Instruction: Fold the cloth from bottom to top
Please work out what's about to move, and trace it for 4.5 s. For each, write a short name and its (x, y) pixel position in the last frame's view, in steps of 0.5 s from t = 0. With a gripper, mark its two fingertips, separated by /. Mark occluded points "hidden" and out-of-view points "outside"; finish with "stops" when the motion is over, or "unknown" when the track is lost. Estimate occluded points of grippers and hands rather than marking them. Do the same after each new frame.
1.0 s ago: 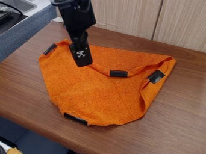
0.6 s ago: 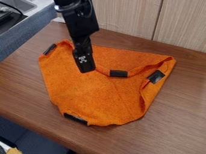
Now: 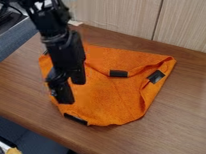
orange cloth: (103, 80) (103, 80) (103, 81) (99, 85) (102, 82) (107, 78) (113, 73) (115, 71) stops
robot gripper: (67, 103)/(79, 83) (59, 121)/(74, 103) (66, 118)/(74, 111) (68, 122)/(73, 121) (80, 110)/(84, 108) (95, 92)/(98, 90) (110, 75)/(113, 72) (116, 70)/(119, 63) (116, 74)/(119, 60) (115, 68)/(118, 55)

